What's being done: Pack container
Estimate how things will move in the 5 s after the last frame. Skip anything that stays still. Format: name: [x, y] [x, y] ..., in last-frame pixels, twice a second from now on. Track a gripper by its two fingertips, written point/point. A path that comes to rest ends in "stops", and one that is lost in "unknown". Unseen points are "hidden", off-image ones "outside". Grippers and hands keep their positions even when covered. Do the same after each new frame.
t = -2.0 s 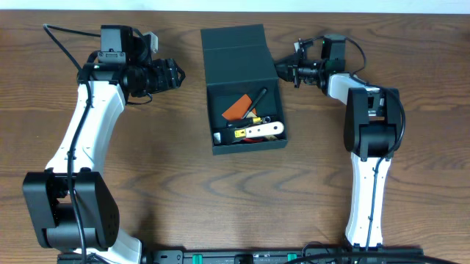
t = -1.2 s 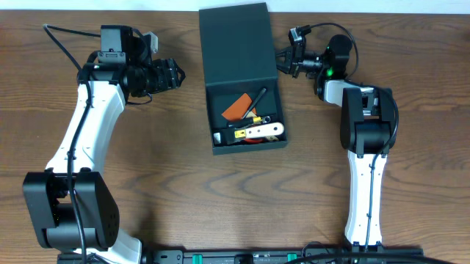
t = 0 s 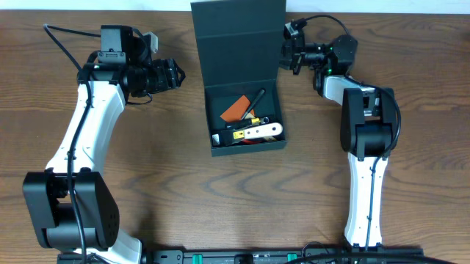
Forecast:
dark green box with hinged lid: [242, 76] [244, 99] [246, 118] stops
left gripper: [184, 74]/[184, 77] [184, 74]/[184, 77] [185, 75]/[185, 78] [190, 78]/[190, 81] [194, 80]/[194, 84] [192, 83]/[192, 87] [190, 86]/[190, 90] [188, 88]/[188, 92] [188, 89]/[188, 94] [190, 90]/[190, 94] [175, 99]/[184, 102]
right gripper: [267, 56]/[267, 53] [260, 57]/[260, 54] [258, 60]/[258, 57] [273, 66]/[273, 63] [287, 72]/[287, 69] [285, 87]/[284, 83] [283, 101]/[280, 97] [281, 117]/[278, 113] [279, 134]/[275, 130] [276, 127]/[272, 123] [287, 126]/[294, 123]

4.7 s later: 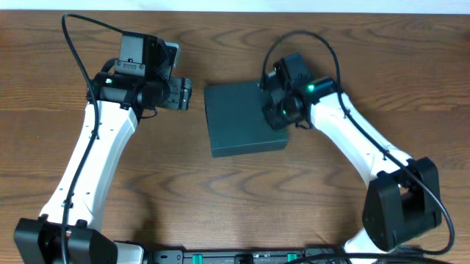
left gripper: [190, 90]/[190, 95] [164, 104]/[180, 107] [139, 119]/[170, 120] [113, 133]/[160, 133] [111, 135]/[158, 135] [111, 135]/[158, 135] [111, 135]/[158, 135] [111, 135]/[158, 135] [111, 135]/[158, 135] [111, 135]/[158, 135] [108, 144]/[155, 146]
right gripper: [275, 125]/[271, 120] [296, 127]/[309, 124] [317, 129]/[346, 128] [338, 131]/[384, 132] [333, 149]/[379, 148] [332, 152]/[378, 150] [337, 153]/[385, 151] [331, 144]/[380, 141] [326, 149]/[373, 144] stops

